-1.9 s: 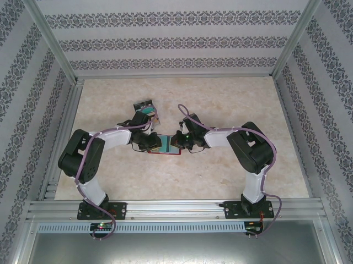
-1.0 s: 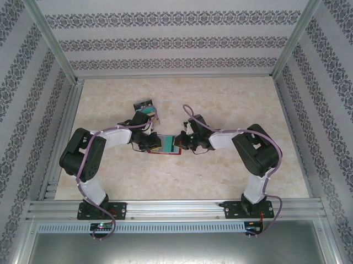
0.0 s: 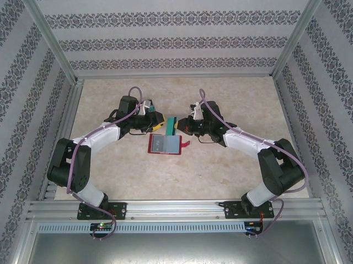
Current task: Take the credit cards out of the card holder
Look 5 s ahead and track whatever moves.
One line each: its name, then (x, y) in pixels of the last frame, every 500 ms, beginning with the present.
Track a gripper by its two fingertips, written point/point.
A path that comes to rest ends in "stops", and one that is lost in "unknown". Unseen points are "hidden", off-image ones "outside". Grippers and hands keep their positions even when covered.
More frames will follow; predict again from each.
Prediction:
teal credit card: (171, 126) (168, 123) (166, 124) (156, 118) hidden hidden hidden hidden (146, 111) stops
robot's left gripper: (163, 124)/(166, 121) (165, 123)/(167, 121) (165, 123)/(165, 123) (153, 116)/(154, 116) (145, 111)/(145, 112) (147, 109)/(147, 110) (147, 111)/(147, 111) (144, 109)/(145, 112) (142, 106)/(143, 109) (133, 98)/(141, 101) (142, 135)/(147, 134)
robot's right gripper: (176, 127)/(176, 127) (172, 123)/(172, 123) (171, 122)/(179, 129) (178, 123)/(190, 129) (184, 124)/(197, 128) (182, 124)/(196, 129) (181, 123)/(195, 128) (180, 122)/(194, 128) (180, 123)/(193, 128) (172, 135)/(185, 136) (176, 145)/(180, 145)

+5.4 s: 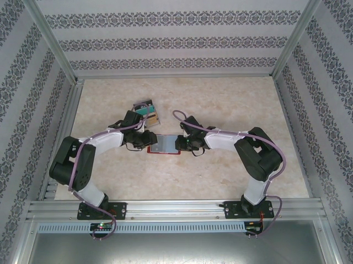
robot's left gripper: (153, 144)/(157, 142) (152, 145)/(156, 143) (152, 144)/(156, 143) (151, 143)/(155, 142) (154, 144)/(161, 142) (160, 141)/(168, 139) (170, 143)/(177, 141) (156, 137)/(159, 135) (154, 145)/(155, 145) stops
robot's right gripper: (178, 147)/(181, 147) (177, 147)/(180, 147) (177, 146)/(180, 147) (177, 146)/(180, 147) (177, 146)/(180, 147) (177, 146)/(180, 147) (178, 146)/(181, 146) (178, 141)/(181, 142) (168, 142)/(171, 142) (165, 143)/(167, 144) (165, 144)/(166, 144)

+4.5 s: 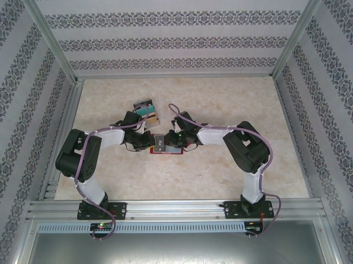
black VIP card: (160, 144) (160, 144) (165, 143) (169, 141) (170, 136) (167, 131) (166, 130) (165, 129) (156, 120) (149, 113) (147, 111)
robot's left gripper: (154, 145)/(155, 145) (154, 145)/(155, 145) (154, 145)/(155, 145) (153, 145)/(156, 144) (157, 136)/(162, 133) (160, 133)/(163, 129) (162, 131)/(163, 128) (162, 128)/(162, 128) (155, 117)/(155, 117) (144, 112)/(144, 112) (142, 114)/(142, 114)
robot's right gripper: (165, 143)/(167, 144) (166, 144)/(166, 144) (170, 144)/(170, 144) (175, 142)/(176, 142) (174, 137)/(174, 137) (172, 131)/(172, 131) (170, 130)/(171, 130) (168, 131)/(176, 136) (174, 127)/(187, 132) (182, 125)/(197, 128) (184, 127)/(199, 129)

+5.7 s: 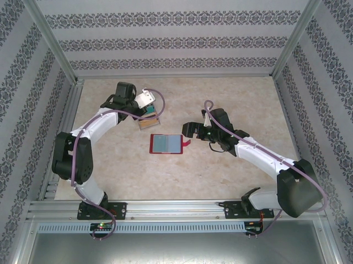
robot's left gripper: (144, 105)/(144, 105) (144, 106)/(144, 106) (143, 103)/(143, 103) (144, 105)/(144, 106) (140, 104)/(142, 107) (135, 91)/(143, 97) (135, 110)/(143, 110) (148, 141)/(153, 139) (154, 147)/(159, 145) stops
robot's right gripper: (184, 129)/(199, 131) (184, 129)/(199, 131) (183, 130)/(199, 132) (183, 129)/(199, 132) (182, 129)/(198, 132) (178, 132)/(194, 133) (174, 141)/(179, 141) (177, 145)/(182, 145) stops

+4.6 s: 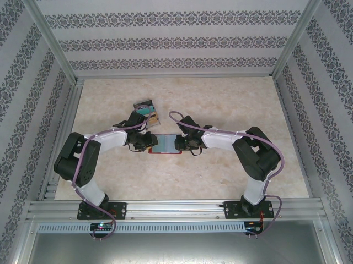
robot's left gripper: (152, 146)/(157, 144) (155, 146)/(160, 144) (158, 146)/(164, 143) (166, 144)/(171, 141) (167, 140)/(172, 137) (154, 140)/(160, 137) (153, 143)/(159, 141) (153, 145)/(158, 142) (157, 144)/(163, 141) (162, 144)/(168, 141) (154, 142)/(160, 140)

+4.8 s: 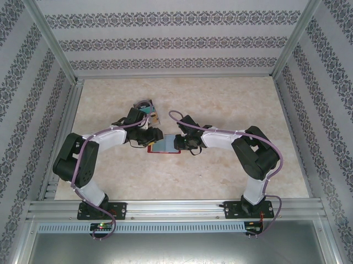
robot's left gripper: (156, 141)/(163, 138) (152, 144)/(159, 142) (151, 145)/(158, 143) (156, 146)/(164, 142) (156, 145)/(168, 139) (155, 144)/(164, 140) (157, 143)/(159, 142) (157, 144)/(159, 143) (152, 140)/(155, 139) (152, 145)/(155, 144) (152, 145)/(155, 144)
robot's right gripper: (176, 146)/(180, 146) (176, 146)/(180, 146) (176, 146)/(180, 146) (176, 146)/(180, 146) (175, 146)/(180, 146) (176, 140)/(182, 140) (168, 142)/(171, 142) (165, 142)/(168, 143) (165, 139)/(168, 140) (163, 140)/(167, 140) (163, 140)/(166, 141)

